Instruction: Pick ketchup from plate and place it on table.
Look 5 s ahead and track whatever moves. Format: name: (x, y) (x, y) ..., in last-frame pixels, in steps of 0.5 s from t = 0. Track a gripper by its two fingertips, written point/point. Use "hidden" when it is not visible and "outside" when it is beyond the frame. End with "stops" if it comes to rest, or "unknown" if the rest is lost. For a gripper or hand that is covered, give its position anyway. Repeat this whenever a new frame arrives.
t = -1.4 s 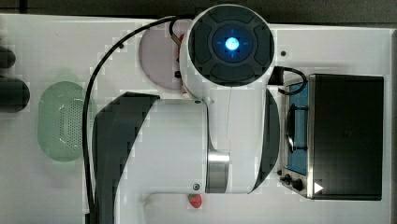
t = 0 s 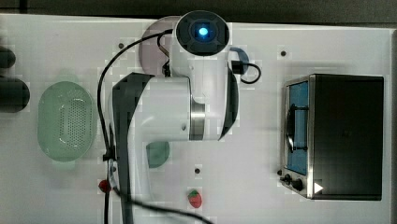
red ketchup bottle: hidden hidden hidden hidden hidden hidden hidden (195, 65) (206, 82) (215, 117) (216, 133)
gripper: (202, 103)/(176, 81) (202, 88)/(174, 77) (199, 79)/(173, 74) (201, 69)/(176, 65) (200, 63)/(177, 60) (198, 60)/(180, 58) (195, 57)/(177, 55) (201, 57)/(179, 54) (222, 68)/(196, 63) (231, 112)/(210, 106) (225, 139)/(205, 133)

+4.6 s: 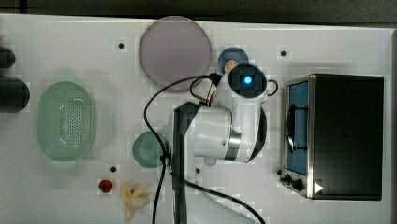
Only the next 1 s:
red ketchup bottle: (218, 126) (215, 135) (213, 144)
gripper: (230, 122)/(210, 116) (225, 142)/(201, 135) (223, 135)/(198, 127)

